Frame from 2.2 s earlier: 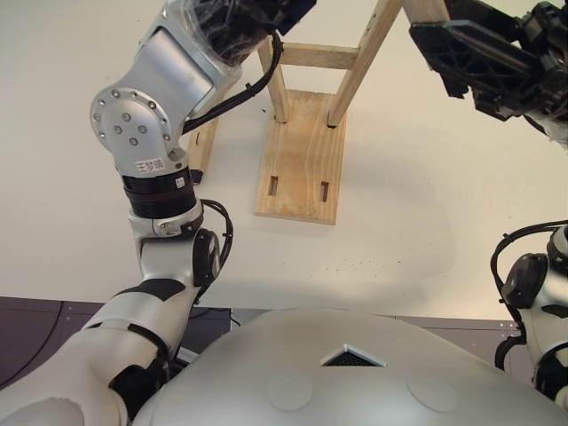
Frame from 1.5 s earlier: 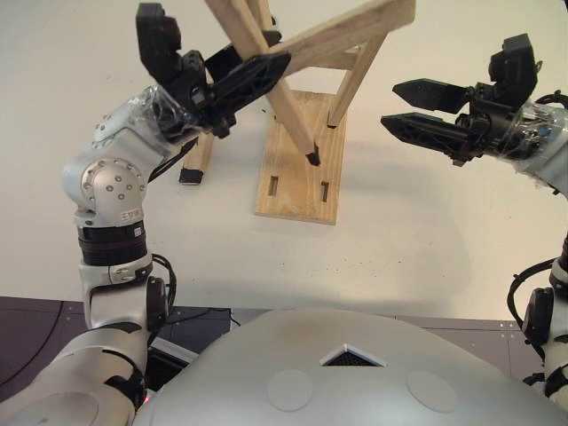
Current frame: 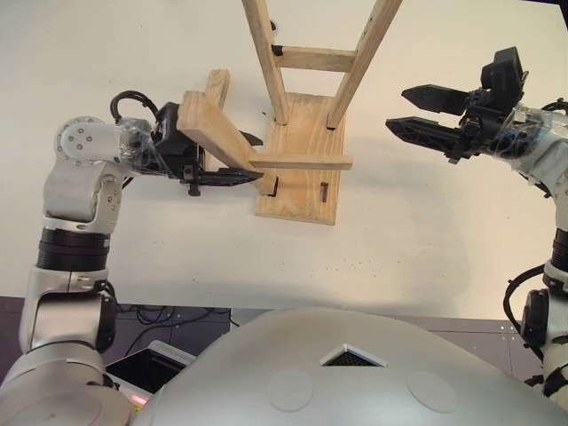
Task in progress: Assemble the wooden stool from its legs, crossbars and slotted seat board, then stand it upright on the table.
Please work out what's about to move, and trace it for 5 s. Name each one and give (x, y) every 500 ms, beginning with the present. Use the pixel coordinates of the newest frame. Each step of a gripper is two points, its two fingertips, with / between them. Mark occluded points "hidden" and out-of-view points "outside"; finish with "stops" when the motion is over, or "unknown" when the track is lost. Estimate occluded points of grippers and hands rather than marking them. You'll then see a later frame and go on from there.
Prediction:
slotted wooden seat board with two legs: (311, 122) (316, 113) (325, 106) (326, 105) (326, 105) (326, 105) (326, 105) (326, 105) (326, 105) (325, 105) (323, 108)
wooden leg with crossbar: (248, 147) (277, 133) (297, 133) (297, 133) (297, 133) (297, 133) (297, 133) (297, 133) (297, 133) (295, 133) (287, 136)
slotted wooden leg: (205, 127) (207, 127) (206, 126) (207, 124) (196, 91) (220, 27) (292, 4) (352, 6) (413, 19) (437, 71) (431, 89)
left gripper: (264, 175)/(264, 143) (290, 166)/(287, 134) (293, 183)/(284, 155) (224, 145)/(202, 124) (206, 119)/(178, 112) (189, 83)/(157, 78) outside outside (238, 20)/(232, 11) (231, 44)/(222, 38) (231, 45)/(220, 40)
right gripper: (385, 122)/(401, 92) (380, 132)/(397, 104) (388, 126)/(406, 99) (400, 121)/(422, 97) (398, 112)/(420, 91) (406, 94)/(430, 75) outside outside outside (391, 89)/(399, 80) (380, 115)/(387, 96)

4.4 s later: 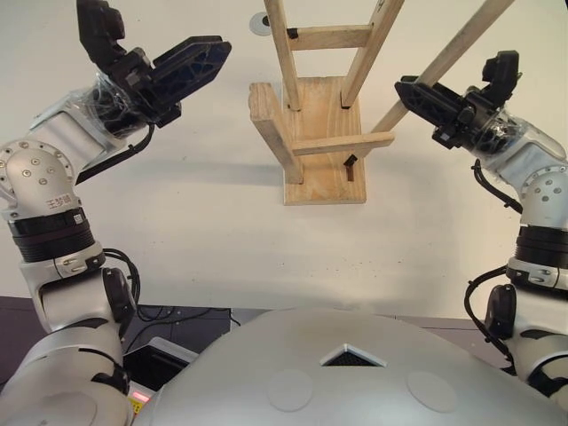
slotted wooden seat board with two legs: (326, 105) (322, 108) (325, 108) (324, 109) (318, 109) (320, 111) (312, 118) (303, 118) (298, 115) (297, 114) (299, 110)
wooden leg with crossbar: (297, 133) (287, 133) (289, 146) (288, 145) (281, 146) (282, 151) (280, 165) (269, 168) (258, 165) (253, 159) (250, 146)
slotted wooden leg: (439, 68) (429, 82) (439, 120) (448, 126) (439, 147) (435, 141) (420, 143) (401, 137) (390, 132) (384, 132) (376, 130)
left gripper: (232, 44)/(222, 37) (231, 44)/(220, 40) (231, 45)/(220, 40) (227, 14)/(220, 12) (228, 6)/(221, 3) (227, 20)/(221, 18) (235, 47)/(229, 46) (259, 27)/(248, 22) (286, 69)/(278, 53) (307, 163)/(310, 133) (315, 176)/(319, 145)
right gripper: (394, 85)/(402, 77) (379, 106)/(387, 91) (382, 149)/(388, 118) (391, 153)/(398, 123) (380, 168)/(387, 138) (377, 170)/(379, 140) (367, 178)/(366, 146) (355, 177)/(351, 146) (346, 173)/(342, 143) (340, 172)/(339, 142) (333, 178)/(336, 149)

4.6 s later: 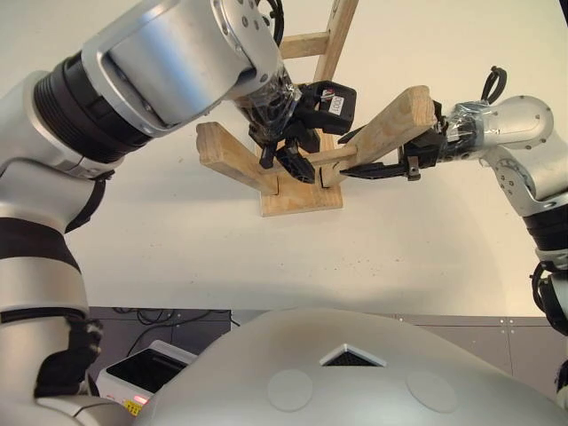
slotted wooden seat board with two legs: (297, 114) (300, 109) (302, 104) (303, 100) (302, 99) (291, 99) (283, 104) (280, 115) (277, 127) (295, 134) (295, 134)
wooden leg with crossbar: (252, 158) (249, 143) (246, 128) (243, 115) (235, 109) (271, 117) (308, 125) (345, 132) (382, 139) (417, 136) (417, 136)
slotted wooden leg: (382, 132) (374, 129) (365, 127) (358, 124) (357, 123) (377, 86) (390, 62) (392, 59) (394, 57) (402, 53) (402, 53)
left gripper: (311, 182)/(317, 149) (316, 174)/(319, 144) (321, 167)/(322, 140) (331, 147)/(331, 117) (359, 78)/(367, 21) (316, 94)/(313, 65) (283, 115)/(273, 100) (266, 145)/(256, 122) (248, 175)/(238, 144) (269, 190)/(262, 162) (272, 173)/(265, 154)
right gripper: (339, 172)/(338, 142) (332, 179)/(336, 151) (325, 185)/(334, 160) (323, 193)/(336, 167) (338, 201)/(358, 162) (333, 182)/(355, 139) (333, 175)/(357, 131) (341, 187)/(365, 144) (348, 200)/(373, 156) (365, 194)/(379, 154) (374, 180)/(380, 154)

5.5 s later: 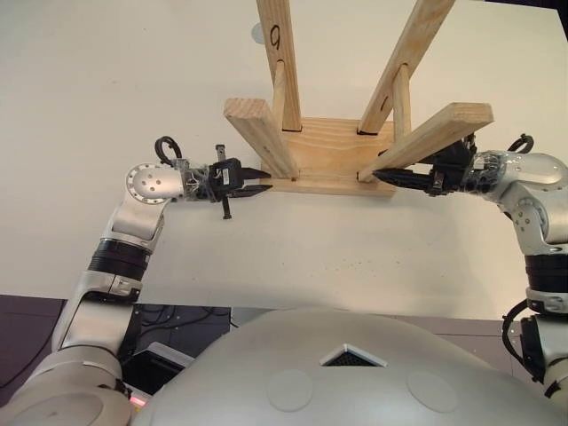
wooden leg with crossbar: (422, 133) (422, 131) (420, 130) (402, 100) (385, 70) (378, 58) stops
slotted wooden leg: (406, 54) (408, 52) (407, 52) (386, 78) (364, 103) (356, 113) stops
left gripper: (272, 186)/(271, 176) (260, 188)/(258, 175) (288, 165)/(275, 145) (267, 120)/(260, 116) (246, 74)/(244, 87) (246, 62)/(245, 79) (261, 71)/(256, 86) (275, 81)/(267, 92) (276, 89)/(268, 99) (276, 98)/(269, 106) (263, 87)/(256, 105)
right gripper: (372, 173)/(379, 154) (371, 173)/(378, 154) (369, 173)/(375, 154) (378, 129)/(380, 133) (387, 86)/(385, 113) (384, 72)/(383, 103) (374, 78)/(377, 100) (363, 83)/(371, 98) (364, 82)/(371, 100) (366, 80)/(372, 103) (378, 64)/(378, 96)

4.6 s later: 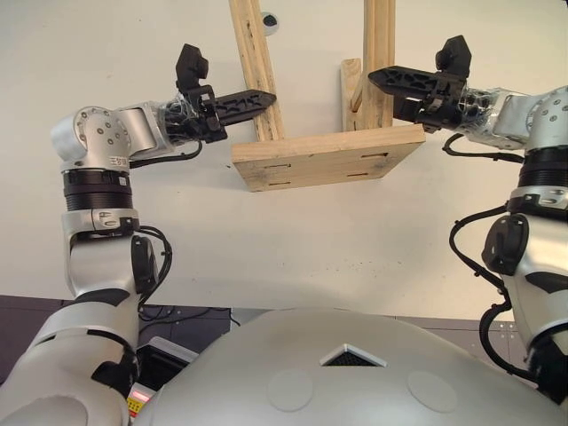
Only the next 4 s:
slotted wooden seat board with two legs: (307, 133) (307, 133) (307, 133) (307, 133) (305, 134) (313, 141) (333, 75) (308, 22) (275, 18)
wooden leg with crossbar: (376, 59) (375, 59) (375, 59) (375, 59) (375, 60) (387, 56) hidden hidden (351, 7)
slotted wooden leg: (354, 114) (354, 114) (354, 114) (354, 114) (354, 116) (371, 132) (390, 119) (388, 70) (380, 35)
left gripper: (276, 96)/(269, 106) (260, 84)/(253, 105) (221, 172)/(201, 145) (248, 185)/(233, 152) (259, 186)/(248, 162) (253, 200)/(245, 181) (229, 84)/(220, 88) outside outside
right gripper: (368, 76)/(373, 102) (381, 61)/(379, 94) (438, 146)/(436, 125) (391, 169)/(406, 140) (373, 179)/(388, 155) (395, 196)/(404, 177) (443, 140)/(445, 145) outside outside

